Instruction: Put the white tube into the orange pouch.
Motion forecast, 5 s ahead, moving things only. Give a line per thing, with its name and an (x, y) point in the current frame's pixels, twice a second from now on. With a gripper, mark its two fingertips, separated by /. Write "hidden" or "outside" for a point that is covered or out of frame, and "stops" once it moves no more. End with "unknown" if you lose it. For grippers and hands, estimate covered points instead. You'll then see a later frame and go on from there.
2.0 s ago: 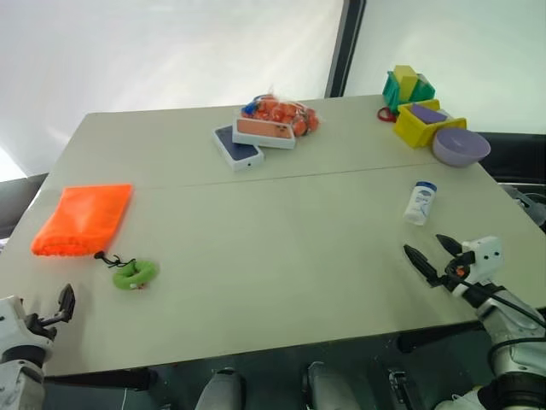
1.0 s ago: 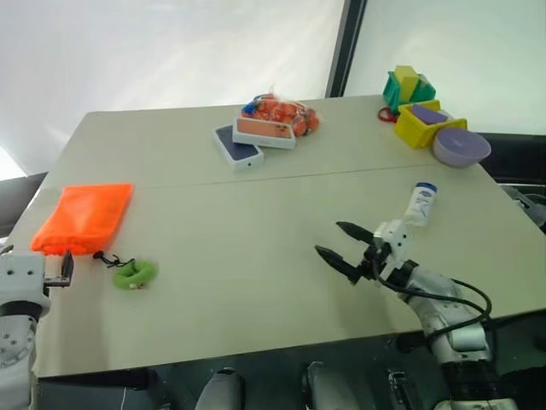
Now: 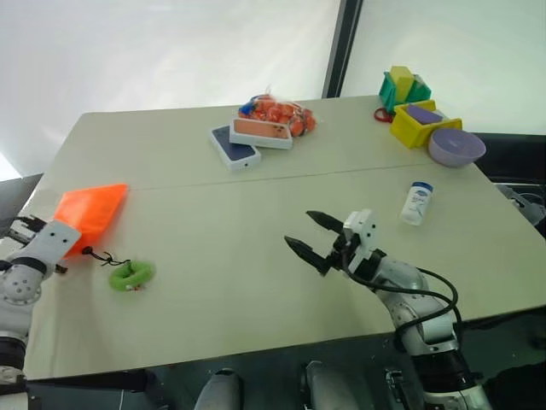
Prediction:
orange drawstring pouch: (84, 219) (97, 209) (161, 197) (185, 206) (190, 212) (195, 219) stops
green plush ring: (131, 274) (131, 274) (172, 237) (200, 231) hidden hidden hidden hidden hidden hidden (201, 230)
white tube with blue cap: (420, 203) (420, 203) (420, 203) (420, 203) (420, 202) (420, 202) (348, 218) (259, 242) (229, 239) (218, 238) (224, 231)
left gripper: (65, 232)/(70, 237) (103, 200)/(108, 203) (160, 172)/(164, 175) (187, 190)/(191, 193) (192, 206)/(196, 209) (198, 222)/(200, 225) (197, 221)/(199, 224) (195, 220)/(196, 223) stops
right gripper: (284, 237)/(305, 212) (298, 222)/(322, 199) (336, 204)/(365, 188) (374, 201)/(407, 190) (390, 205)/(419, 198) (405, 209)/(432, 205) (347, 232)/(364, 221) (271, 261)/(282, 241) (240, 257)/(252, 238) (230, 255)/(242, 235) (232, 247)/(244, 228)

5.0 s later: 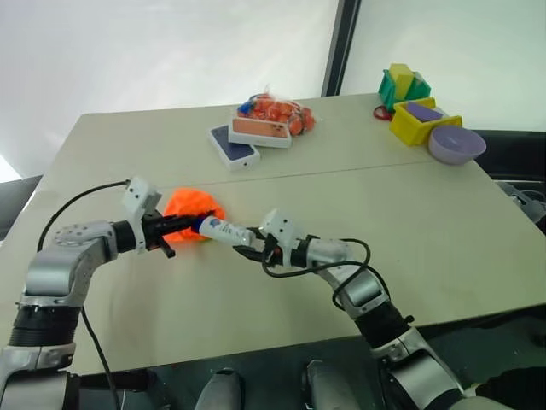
orange drawstring pouch: (193, 215) (199, 222) (197, 228) (186, 225) (190, 226) (164, 228) (171, 235) (171, 234) (166, 232) stops
green plush ring: (201, 230) (198, 234) hidden hidden hidden (194, 239) stops
white tube with blue cap: (224, 231) hidden hidden (184, 226) (191, 228) hidden hidden hidden hidden hidden hidden
left gripper: (197, 216)/(198, 220) (221, 225)/(222, 228) (213, 239)/(214, 243) (172, 231)/(173, 233) (188, 231)/(189, 233) (130, 229)/(131, 232) (140, 235)/(148, 244) (125, 225)/(141, 241) (118, 224)/(135, 239) stops
right gripper: (232, 247)/(244, 228) (209, 243)/(219, 226) (195, 255)/(207, 231) (222, 265)/(236, 231) (203, 264)/(222, 233) (205, 264)/(221, 231) (201, 249)/(220, 221) (197, 249)/(216, 222) (195, 248)/(213, 223) (194, 247)/(209, 225) (193, 246)/(205, 226)

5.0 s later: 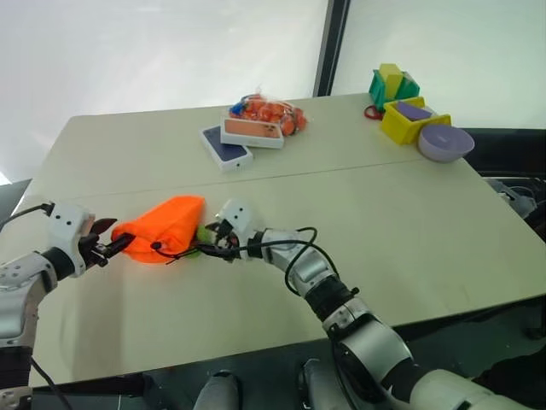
orange drawstring pouch: (162, 231) (166, 231) (171, 232) (179, 235) (211, 231) (216, 237) (218, 239) (223, 242) (227, 244) stops
green plush ring: (195, 240) (208, 236) (222, 232) (245, 231) (316, 219) (305, 224) (314, 238) (320, 252) (322, 258) (322, 252) (322, 248)
left gripper: (118, 220)/(136, 236) (122, 214)/(143, 230) (126, 208)/(151, 223) (140, 198)/(167, 214) (196, 196)/(218, 218) (253, 193)/(266, 217) (255, 197)/(265, 221) (260, 206)/(269, 230) (269, 209)/(276, 235) (268, 207)/(276, 233) (266, 205)/(275, 231)
right gripper: (193, 246)/(205, 226) (206, 239)/(217, 226) (223, 231)/(229, 223) (247, 225)/(249, 221) (317, 217)/(318, 214) (310, 220)/(311, 216) (322, 240)/(323, 237) (324, 263)/(326, 259) (327, 269)/(329, 264) (326, 259)/(333, 247) (320, 251)/(329, 234)

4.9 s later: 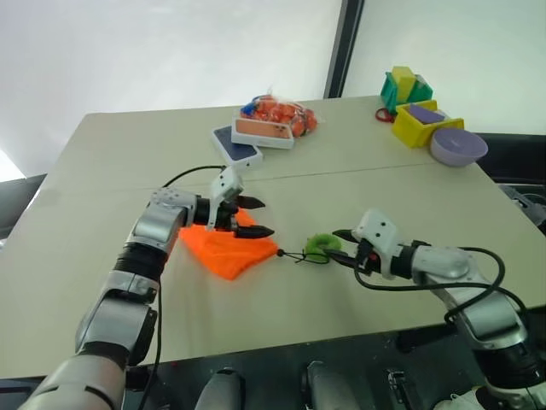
orange drawstring pouch: (227, 244) (227, 244) (227, 244) (227, 241) (226, 238) (224, 234) stops
green plush ring: (322, 248) (321, 249) (320, 249) (316, 241) (311, 233) (307, 225) (311, 219) (309, 218) stops
left gripper: (265, 205)/(275, 231) (266, 204)/(276, 231) (265, 204)/(276, 231) (262, 201)/(275, 233) (258, 199)/(274, 235) (258, 207)/(274, 244) (264, 217)/(277, 252) (266, 210)/(284, 243) (270, 214)/(287, 240) (273, 217)/(280, 227) (272, 216)/(279, 226)
right gripper: (322, 250)/(332, 232) (312, 254)/(320, 241) (306, 254)/(311, 247) (303, 243)/(307, 238) (300, 233)/(302, 228) (299, 221)/(301, 217) (303, 213)/(305, 209) (300, 211)/(302, 208) stops

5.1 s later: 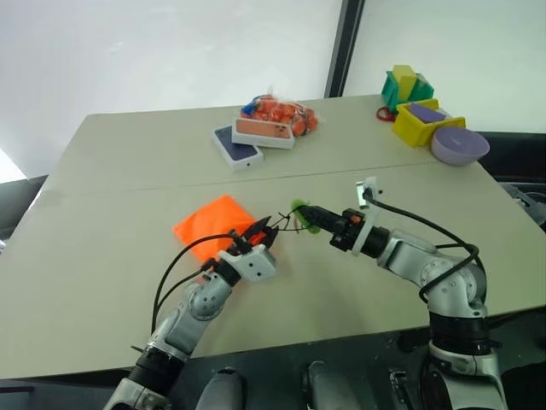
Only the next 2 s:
green plush ring: (306, 216) (306, 216) (306, 216) (324, 211) (326, 214)
left gripper: (271, 216)/(279, 225) (269, 217)/(276, 226) (269, 217)/(275, 224) (250, 233)/(254, 238) (238, 245)/(242, 250)
right gripper: (298, 209)/(299, 206) (298, 209)/(299, 206) (298, 209)/(299, 206) (317, 204)/(318, 201) (317, 208)/(319, 204)

